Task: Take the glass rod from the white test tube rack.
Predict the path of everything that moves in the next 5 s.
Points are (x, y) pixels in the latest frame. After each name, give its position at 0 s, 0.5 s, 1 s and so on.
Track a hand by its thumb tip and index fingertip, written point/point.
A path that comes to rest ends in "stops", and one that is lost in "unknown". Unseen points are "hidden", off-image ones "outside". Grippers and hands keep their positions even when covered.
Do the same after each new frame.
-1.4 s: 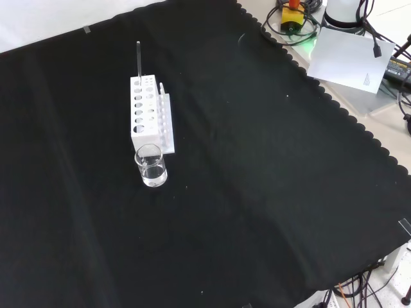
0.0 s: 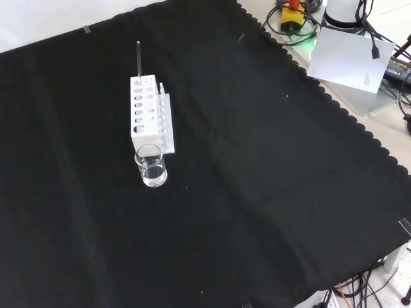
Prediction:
white five-fingered robot hand: outside outside outside outside (167, 13)/(118, 5) (160, 17)/(114, 11) (155, 22)/(112, 18) (152, 31)/(112, 31) (150, 42)/(115, 44) (147, 48)/(120, 52) (142, 51)/(122, 54)

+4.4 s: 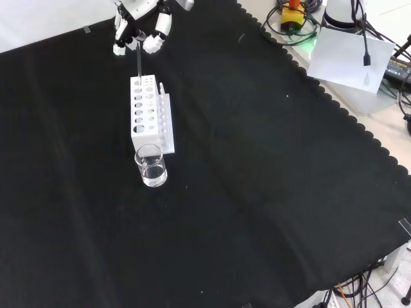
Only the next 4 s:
clear glass rod: (140, 74) (139, 74) (136, 76) (137, 75) (137, 75) (138, 75) (133, 59) (131, 43) (137, 30)
white five-fingered robot hand: (148, 48)/(119, 51) (143, 50)/(123, 53) (139, 53)/(121, 57) (140, 53)/(124, 56) (141, 53)/(127, 56) (141, 54)/(130, 55) (138, 35)/(127, 35) (136, 21)/(124, 19) outside

